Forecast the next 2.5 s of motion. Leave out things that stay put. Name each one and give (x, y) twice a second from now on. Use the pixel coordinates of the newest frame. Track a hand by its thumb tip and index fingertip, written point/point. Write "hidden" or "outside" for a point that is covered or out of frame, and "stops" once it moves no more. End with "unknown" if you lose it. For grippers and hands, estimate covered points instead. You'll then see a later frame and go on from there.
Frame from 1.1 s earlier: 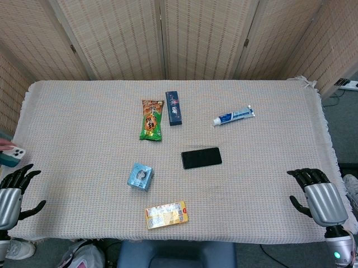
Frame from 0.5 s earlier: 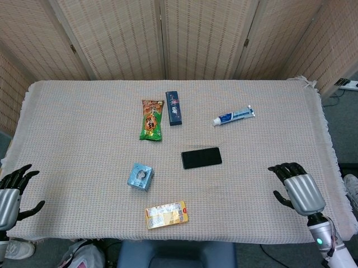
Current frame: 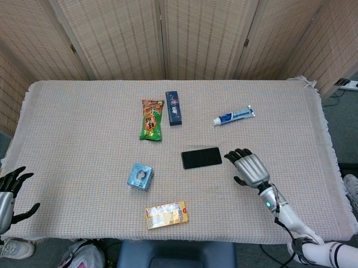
left robot hand: (39, 204)/(34, 174) (34, 205)/(28, 175) (31, 206)/(23, 176) stops
right robot hand: (234, 178)/(224, 156) (219, 169)/(209, 149) (211, 168)/(201, 149) (208, 164)/(199, 149) (207, 159)/(200, 151) (213, 158)/(206, 150)

